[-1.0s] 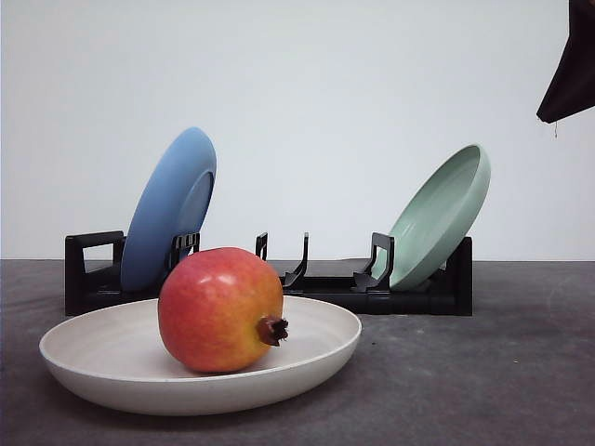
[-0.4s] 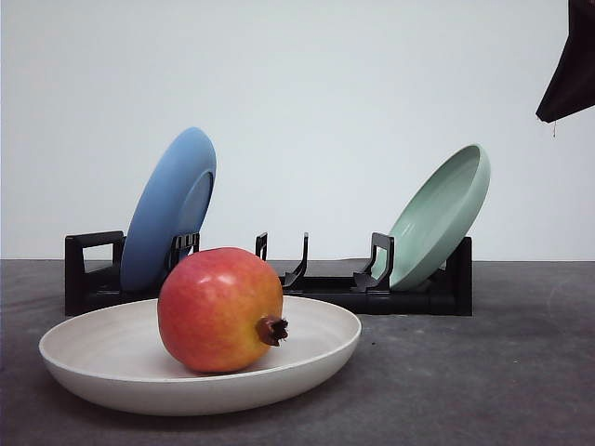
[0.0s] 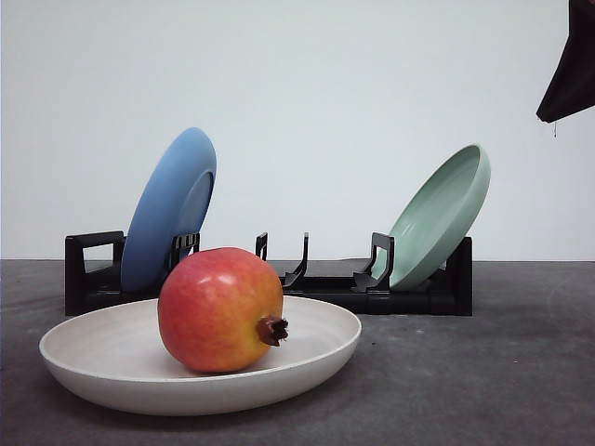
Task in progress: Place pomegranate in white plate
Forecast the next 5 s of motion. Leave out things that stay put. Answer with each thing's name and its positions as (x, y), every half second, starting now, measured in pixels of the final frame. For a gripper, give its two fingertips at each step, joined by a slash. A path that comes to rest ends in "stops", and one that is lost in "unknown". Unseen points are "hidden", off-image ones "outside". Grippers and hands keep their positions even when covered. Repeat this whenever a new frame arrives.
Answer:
robot's right gripper: (535, 110)/(536, 111) (583, 101)/(584, 101) outside outside outside outside outside outside outside outside outside

